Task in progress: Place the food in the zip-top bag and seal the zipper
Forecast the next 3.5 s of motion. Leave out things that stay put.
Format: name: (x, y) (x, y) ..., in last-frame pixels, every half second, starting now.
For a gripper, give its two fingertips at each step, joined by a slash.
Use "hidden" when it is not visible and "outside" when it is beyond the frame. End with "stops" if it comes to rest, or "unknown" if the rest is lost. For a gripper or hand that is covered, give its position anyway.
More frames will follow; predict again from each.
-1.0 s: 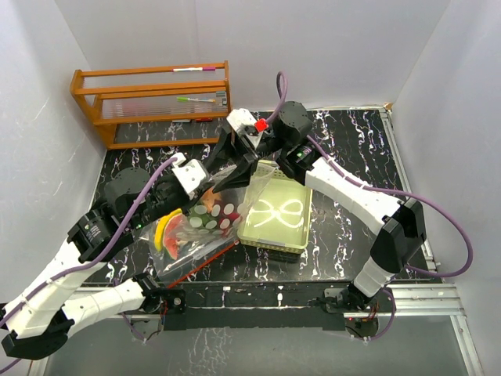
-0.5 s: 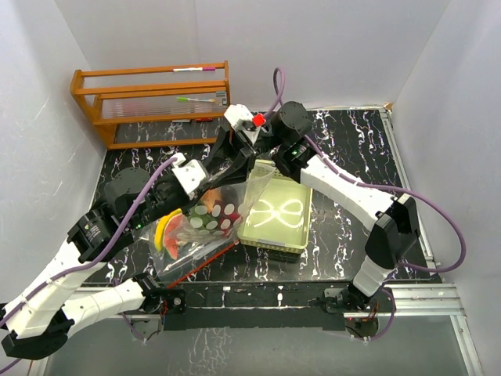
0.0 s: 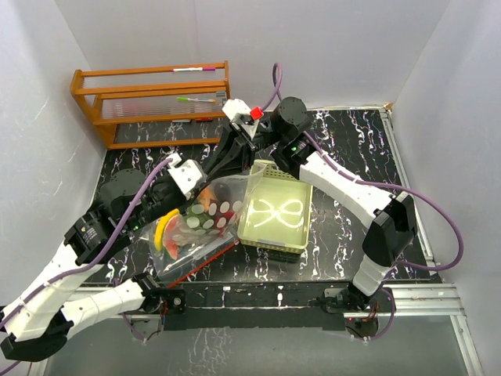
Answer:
polka-dot zip-top bag with food: (214, 206) (207, 211) (200, 216) (202, 210) (207, 202) (212, 194) (213, 186) (204, 178)
robot's left gripper: (211, 179)/(213, 181) (209, 179)/(211, 180) (206, 179)/(207, 180) (208, 178)/(209, 180) (206, 170)/(207, 171) (208, 162)/(209, 164) (211, 142)/(212, 143) (170, 130)/(202, 134)
robot's right gripper: (204, 178)/(202, 174) (205, 177)/(203, 173) (205, 172)/(204, 169) (218, 168)/(218, 165) (245, 161)/(246, 159) (255, 153)/(256, 151) (254, 149)/(270, 138) (265, 143)/(287, 142)

